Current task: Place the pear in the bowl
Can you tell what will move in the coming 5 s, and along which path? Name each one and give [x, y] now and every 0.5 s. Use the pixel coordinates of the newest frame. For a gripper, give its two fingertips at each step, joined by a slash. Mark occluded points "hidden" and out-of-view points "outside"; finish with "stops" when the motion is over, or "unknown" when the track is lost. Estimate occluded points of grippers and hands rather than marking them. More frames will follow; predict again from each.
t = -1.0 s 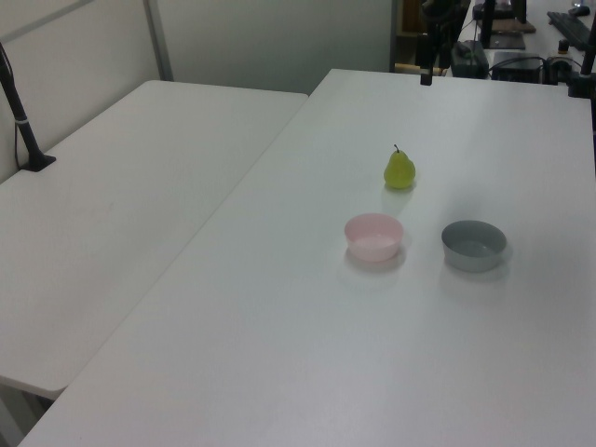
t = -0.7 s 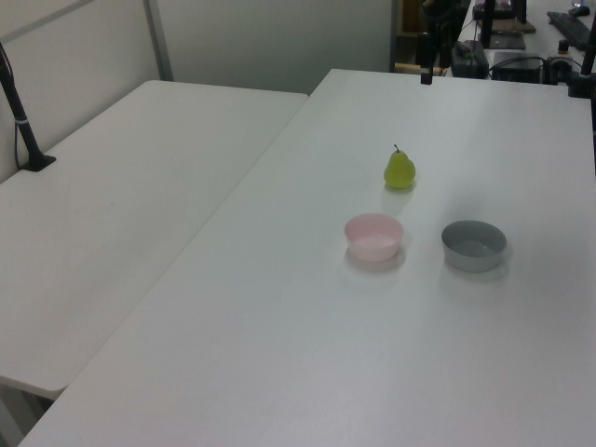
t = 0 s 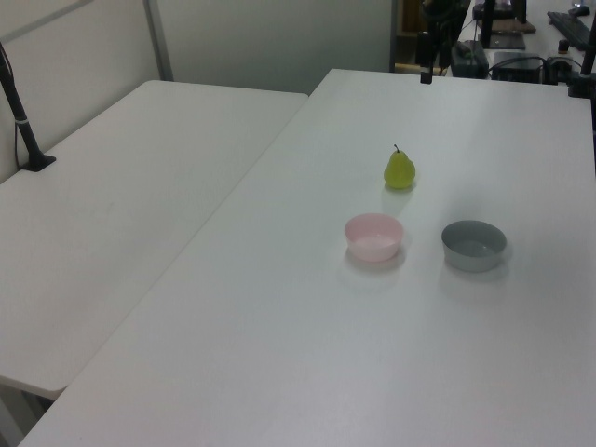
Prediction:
green pear: [399, 170] [399, 170] [399, 170] [399, 170] [399, 170] [400, 170] [400, 170] [401, 164] [407, 130] [407, 116] [387, 146]
gripper: [444, 67]/[427, 83] [441, 70]/[425, 87] [430, 88]/[419, 106] [411, 122]/[402, 143] [403, 146]/[398, 167] [401, 156]/[401, 177] [400, 161]/[401, 179] [400, 160]/[401, 177] [412, 111]/[411, 127] [409, 107]/[408, 122] [382, 138]/[385, 155]

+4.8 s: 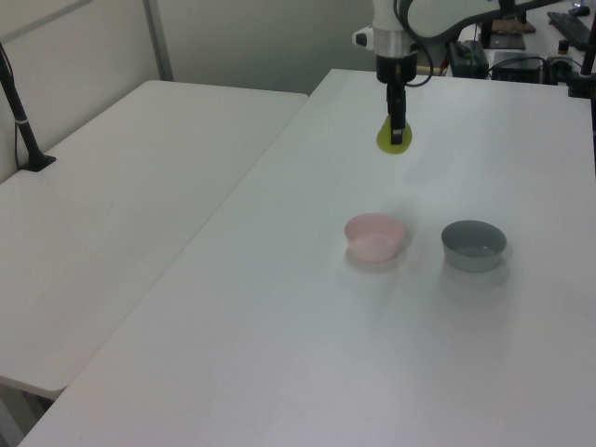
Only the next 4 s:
green pear: [394, 134] [378, 165] [371, 192] [368, 219] [369, 231] stops
gripper: [393, 127]/[396, 144] [372, 154]/[378, 173] [371, 179]/[377, 199] [364, 210]/[371, 232] [364, 214]/[371, 237] [363, 208]/[370, 235] [374, 152]/[378, 176] [406, 93]/[401, 112] [435, 62]/[423, 77]

